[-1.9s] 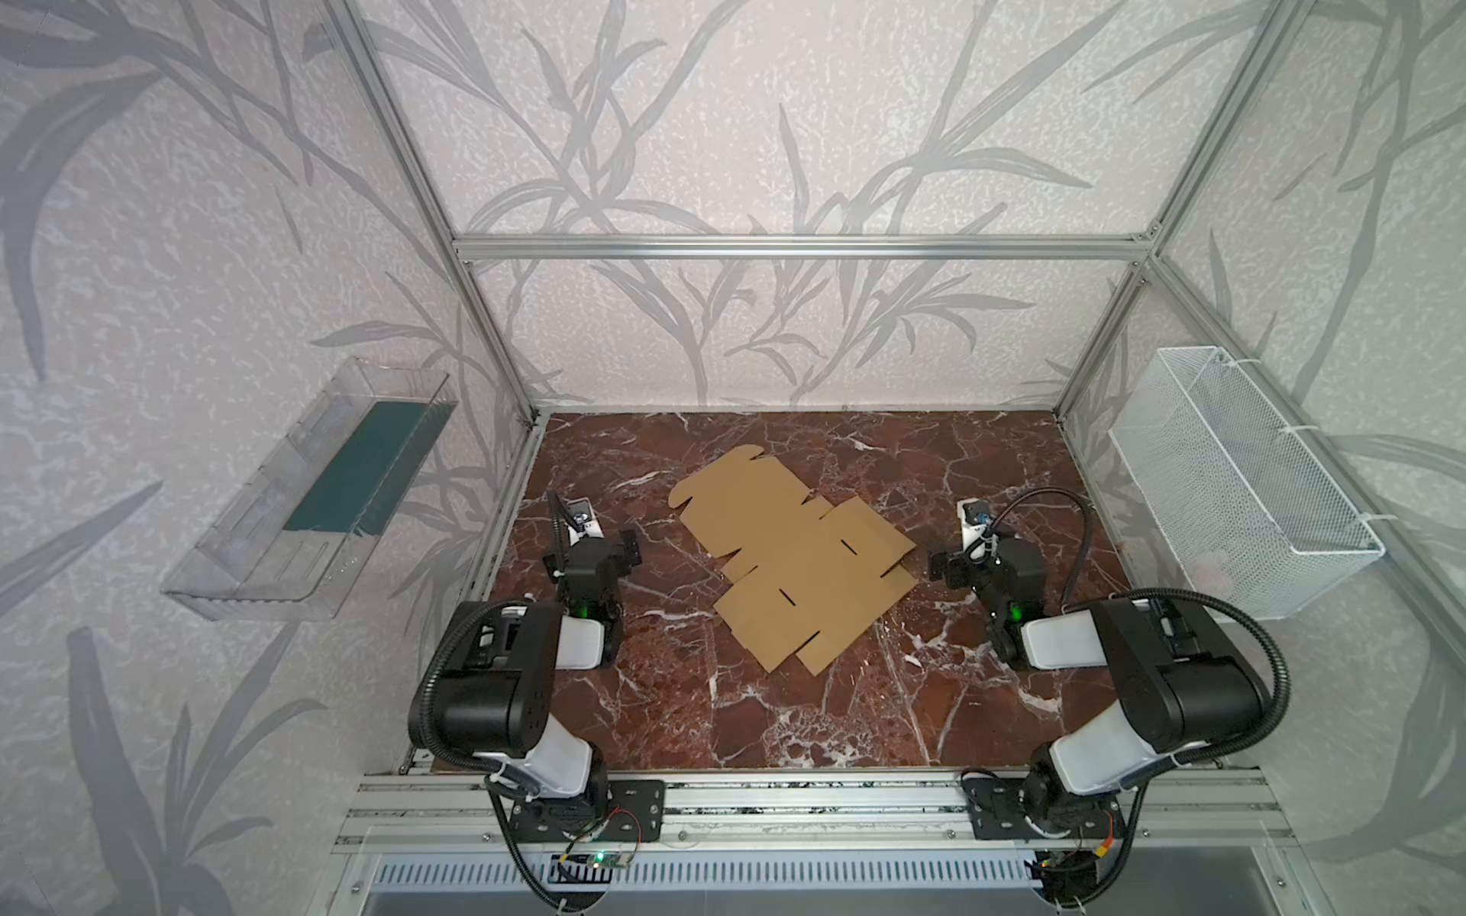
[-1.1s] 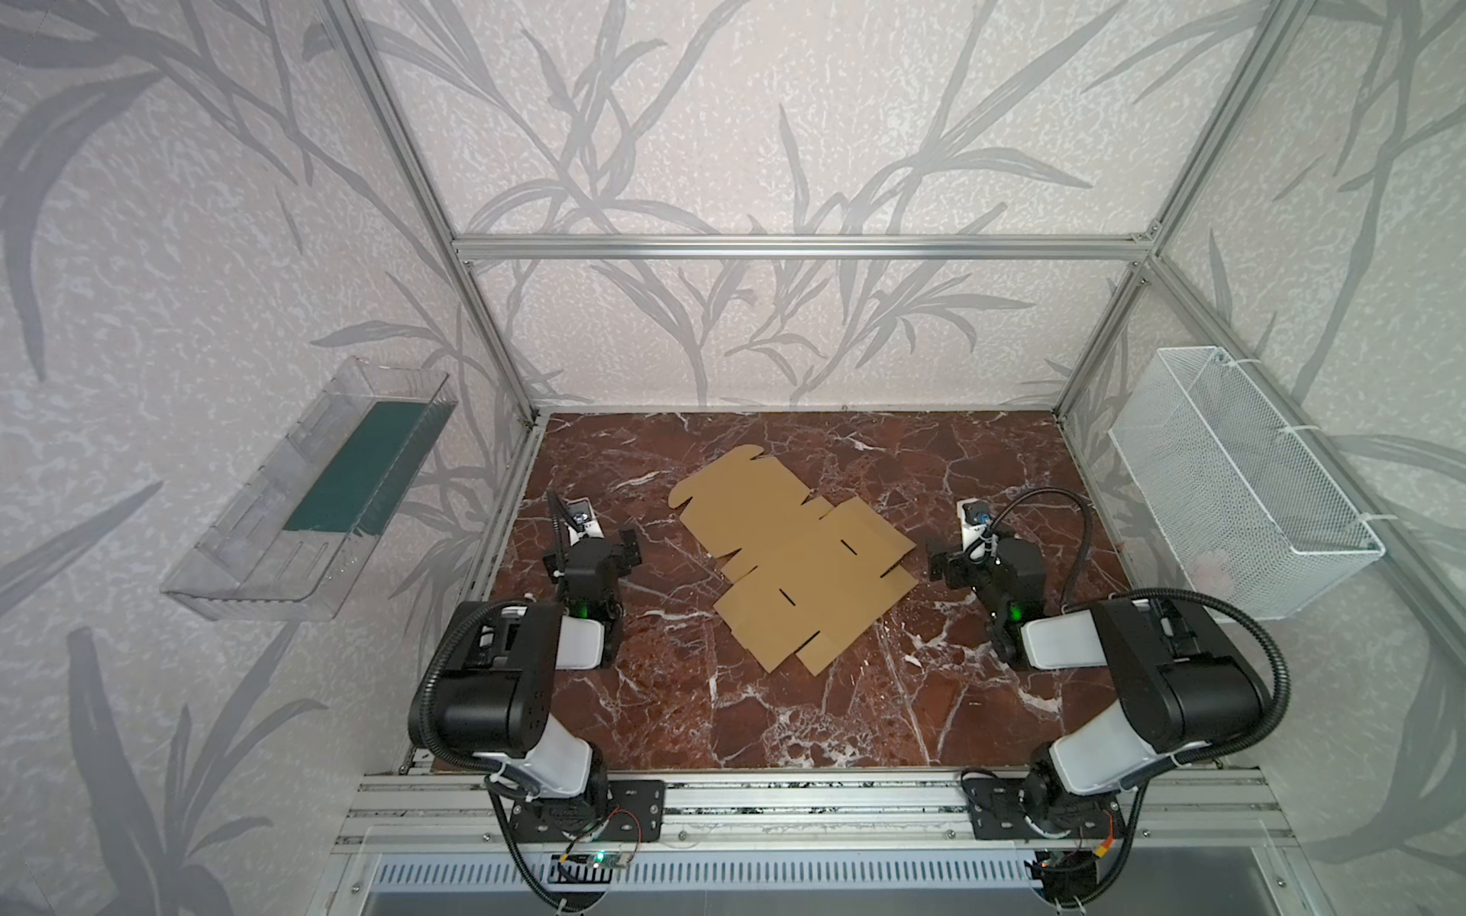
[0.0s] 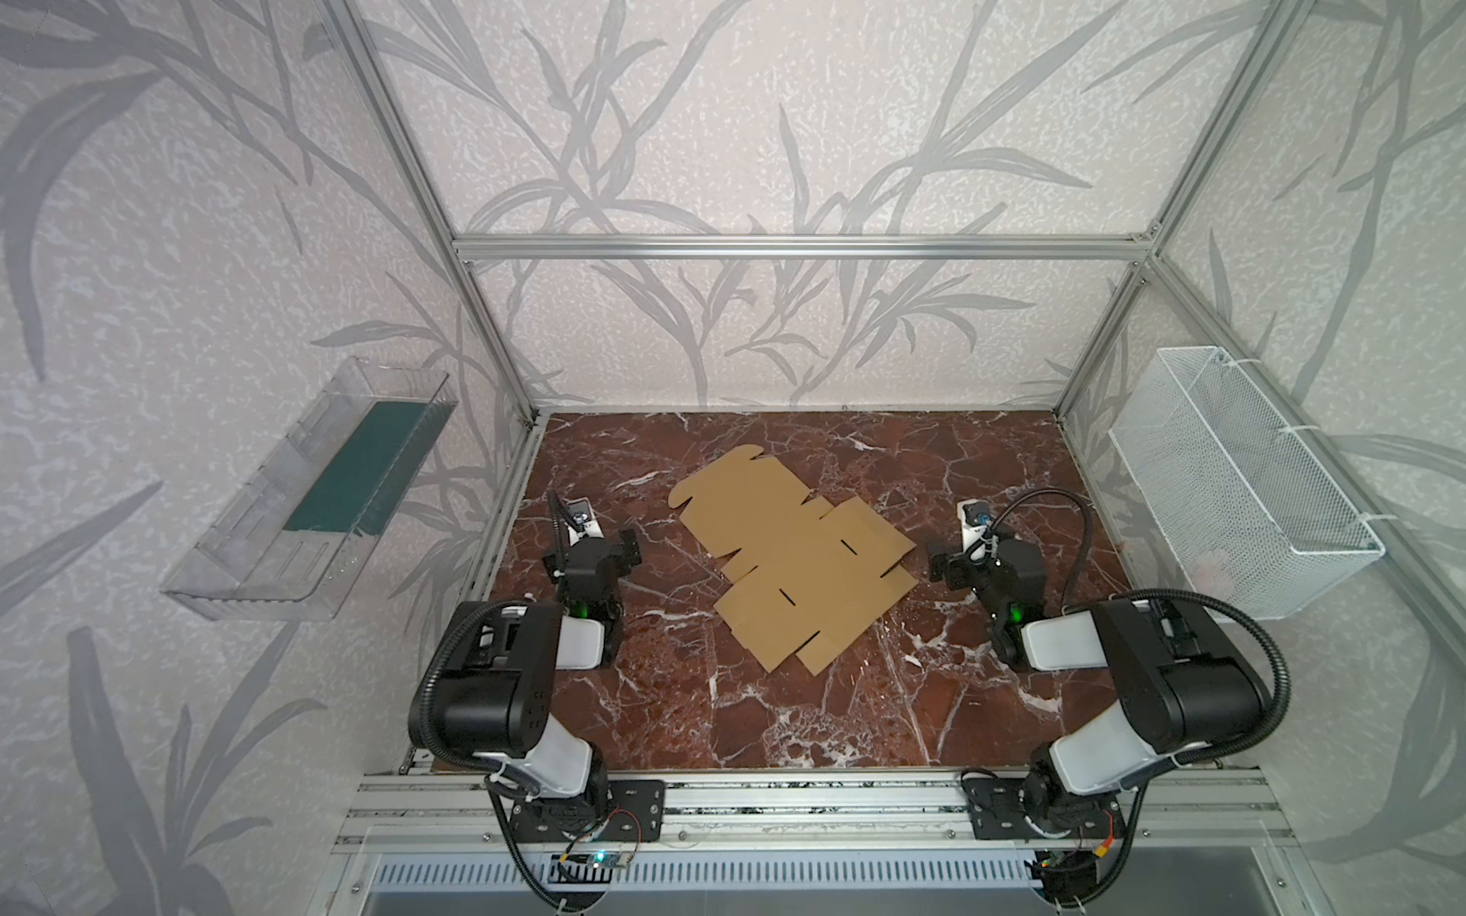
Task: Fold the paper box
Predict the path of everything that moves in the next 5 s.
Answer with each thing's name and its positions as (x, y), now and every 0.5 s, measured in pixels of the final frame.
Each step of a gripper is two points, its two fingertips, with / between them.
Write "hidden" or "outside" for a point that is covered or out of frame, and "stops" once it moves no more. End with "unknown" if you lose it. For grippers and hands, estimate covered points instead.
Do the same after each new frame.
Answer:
brown cardboard box blank: (793, 559) (793, 559) (793, 559) (793, 559) (793, 559) (793, 559) (793, 559) (793, 559) (793, 549) (853, 511) (858, 500)
robot's left gripper: (560, 537)/(616, 523) (565, 540)/(621, 528) (546, 466)/(605, 443) (606, 511)/(649, 478) (668, 536)/(718, 513) (688, 527)/(737, 514) (686, 539)/(735, 529) (687, 542)/(735, 531) (686, 543)/(735, 532) (677, 481)/(731, 465) (608, 469)/(665, 440)
robot's right gripper: (928, 537)/(980, 524) (937, 484)/(996, 478) (947, 489)/(987, 499) (906, 541)/(940, 555) (877, 617)/(897, 630) (873, 611)/(889, 626) (873, 605)/(891, 621) (861, 593)/(869, 605) (862, 593)/(863, 594) (886, 539)/(887, 539) (852, 566)/(853, 565)

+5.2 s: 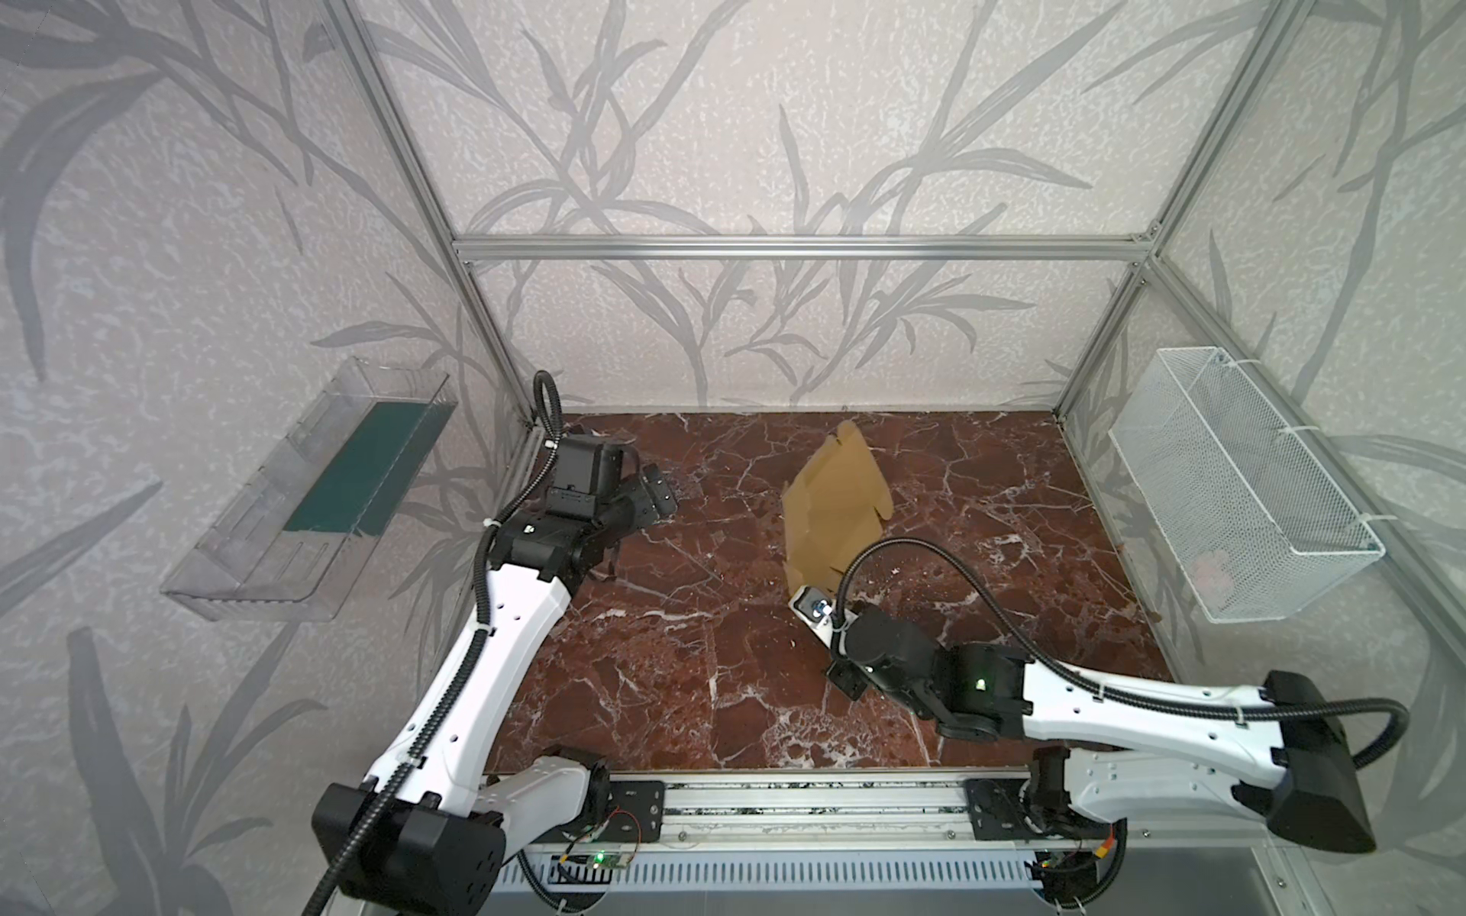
brown cardboard box blank: (834, 508) (809, 598) (809, 621) stops
robot's left gripper: (607, 511)/(663, 483) (597, 567)/(652, 537) (628, 601)/(674, 567) (658, 622)/(703, 588) (677, 577)/(721, 546) (694, 563)/(730, 537) (723, 554)/(751, 536) (736, 542)/(751, 532) (743, 548)/(751, 542) stops
robot's right gripper: (817, 621)/(818, 619) (801, 684)/(808, 668) (824, 683)/(856, 638) (875, 626)/(914, 617) (871, 593)/(908, 596) (857, 575)/(892, 577) (871, 590)/(905, 587) (869, 597)/(901, 594) stops

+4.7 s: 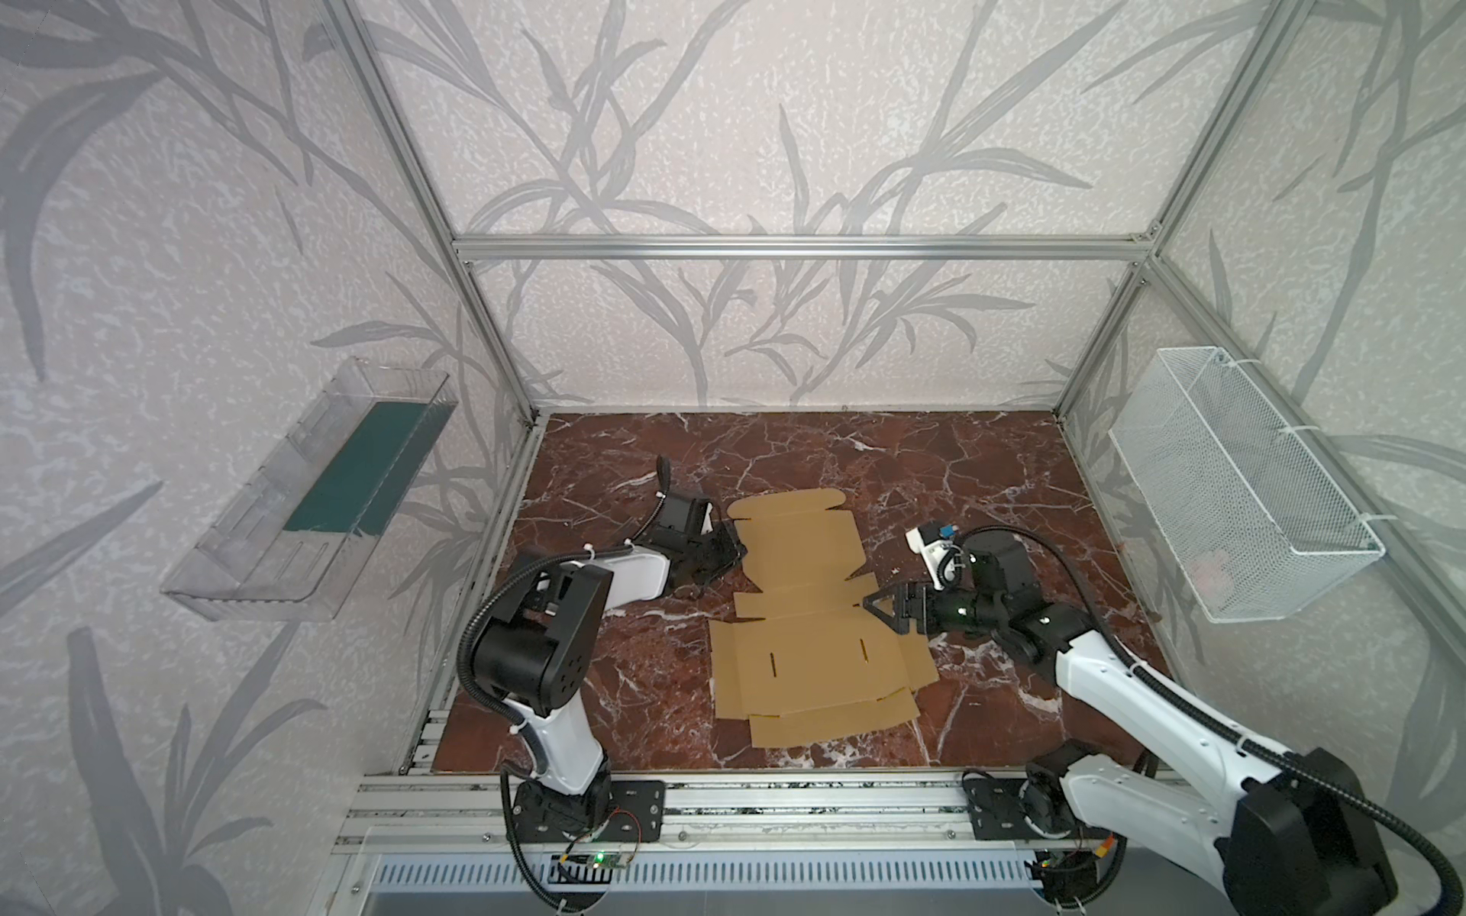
brown cardboard box blank: (813, 625) (816, 632) (815, 636) (814, 640) (818, 641) (829, 650) stops
robot's left gripper: (745, 550)/(746, 549) (754, 549)/(755, 549) (740, 577)/(740, 577) (748, 582)/(748, 583) (757, 582)/(758, 583) (774, 592)/(774, 592) stops
robot's right gripper: (865, 601)/(894, 599) (863, 591)/(892, 591) (862, 554)/(891, 556) (861, 530)/(888, 550) (855, 508)/(881, 538) (843, 487)/(868, 519) (831, 498)/(853, 528) (830, 502)/(846, 526) (832, 511)/(843, 529) stops

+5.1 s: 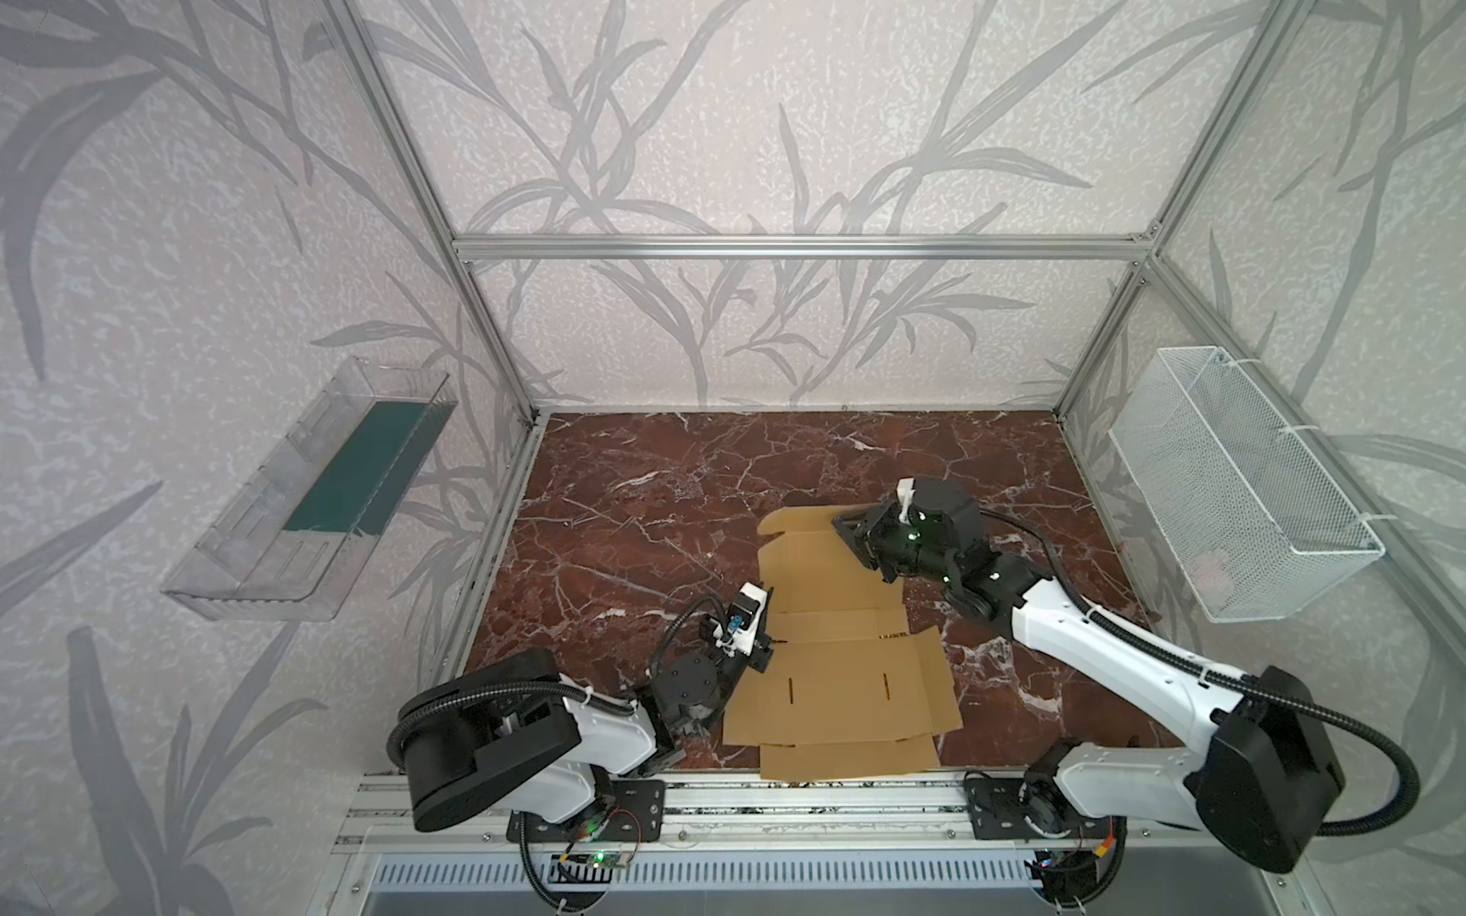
brown cardboard box blank: (838, 650) (838, 655) (838, 655) (838, 655) (838, 655) (838, 655) (838, 615) (838, 617) (844, 627) (850, 634) (856, 643)
robot's left gripper: (765, 586)/(773, 590) (740, 569)/(783, 589) (734, 553)/(778, 567) (701, 631)/(737, 634) (722, 697)/(746, 696) (736, 700)/(741, 699) (757, 627)/(757, 627) (782, 576)/(782, 576) (781, 594)/(781, 595) (784, 600)/(784, 600) (787, 606)/(787, 606)
robot's right gripper: (833, 519)/(837, 527) (841, 520)/(850, 535) (864, 554)/(886, 569) (865, 564)/(887, 575) (862, 566)/(883, 576) (860, 567)/(880, 577) (852, 556)/(873, 559) (870, 542)/(884, 518) (868, 563)/(875, 529) (847, 587)/(851, 556) (846, 585)/(846, 573)

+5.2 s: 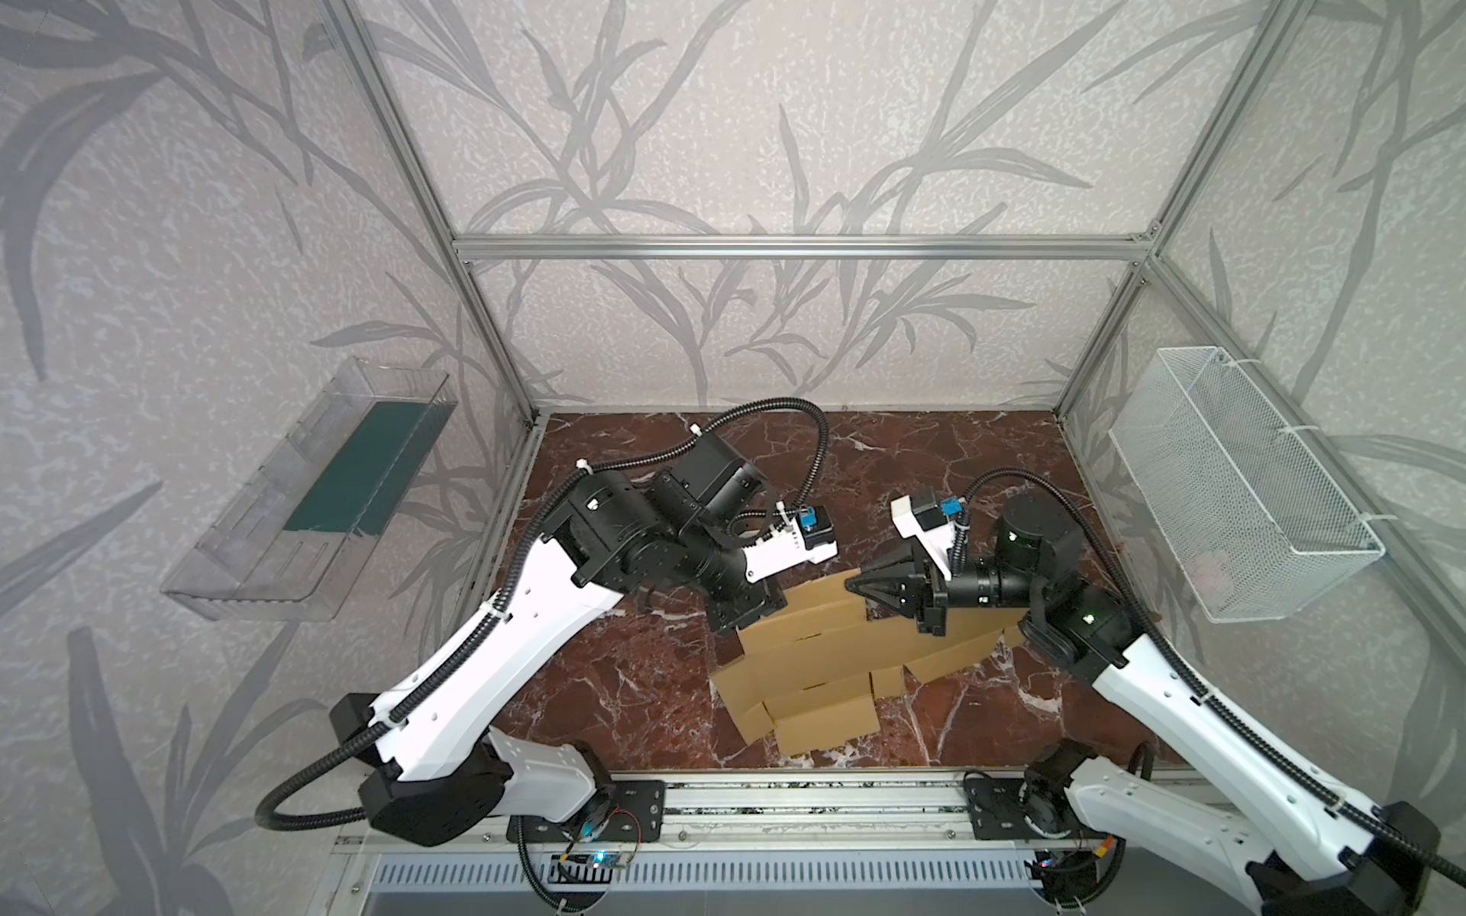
brown cardboard box blank: (859, 648) (866, 651) (885, 599) (903, 541) (912, 529) (912, 529) (912, 529) (912, 531) (909, 540) (862, 523) (850, 534)
robot's left gripper: (785, 606)/(785, 606) (765, 551)/(780, 590) (721, 583)/(759, 639) (711, 577)/(759, 588) (744, 587)/(775, 585) (762, 560)/(779, 556) (761, 536)/(773, 533) (770, 542)/(775, 540) (774, 541)/(774, 541) (770, 495)/(770, 495) (774, 513)/(774, 514)
robot's right gripper: (846, 584)/(846, 580) (851, 567)/(851, 566) (921, 488)/(921, 488) (979, 455)/(979, 456) (1001, 455)/(1001, 455) (1001, 456)/(1000, 456) (1001, 456)/(1000, 456) (1000, 456)/(1000, 456) (1001, 456)/(1000, 456) (1019, 445)/(999, 455) (990, 461)/(994, 472)

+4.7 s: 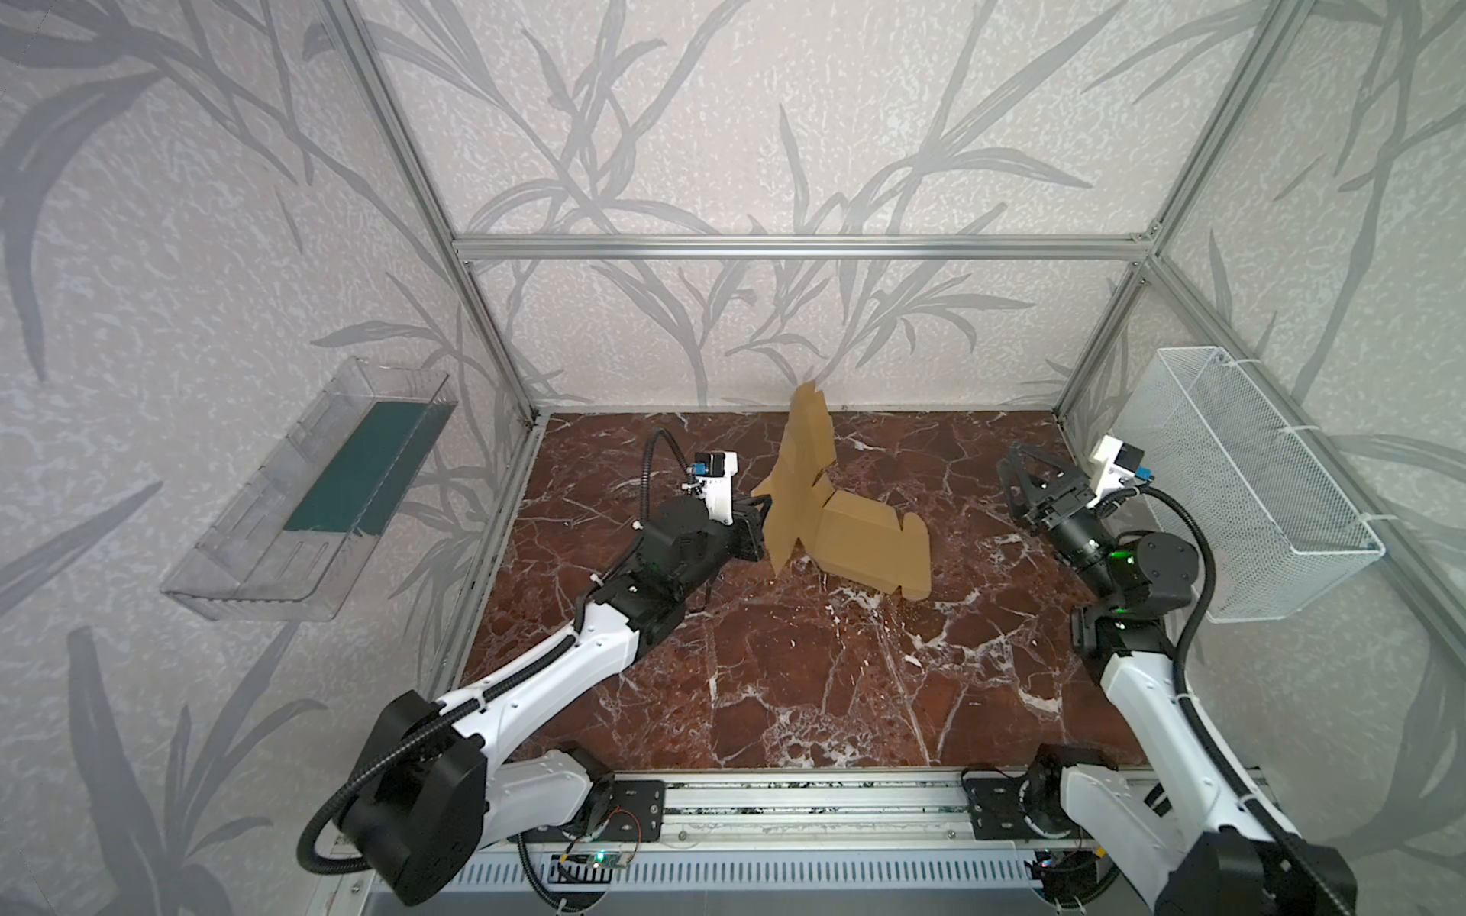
brown cardboard box blank: (832, 508) (862, 551) (889, 605) (885, 635) (897, 633) (912, 622) (920, 618) stops
robot's left gripper: (770, 498)/(770, 498) (778, 536)/(778, 536) (803, 570)/(804, 571) (810, 580)/(810, 580) (810, 578)/(810, 578) (812, 577)/(813, 578) (795, 565)/(818, 588) (777, 572)/(805, 598) (779, 567)/(805, 590) (796, 569)/(822, 592) (808, 571)/(835, 592)
robot's right gripper: (1011, 443)/(999, 460) (985, 464)/(986, 485) (932, 487)/(946, 509) (909, 519)/(925, 539) (909, 535)/(917, 547) stops

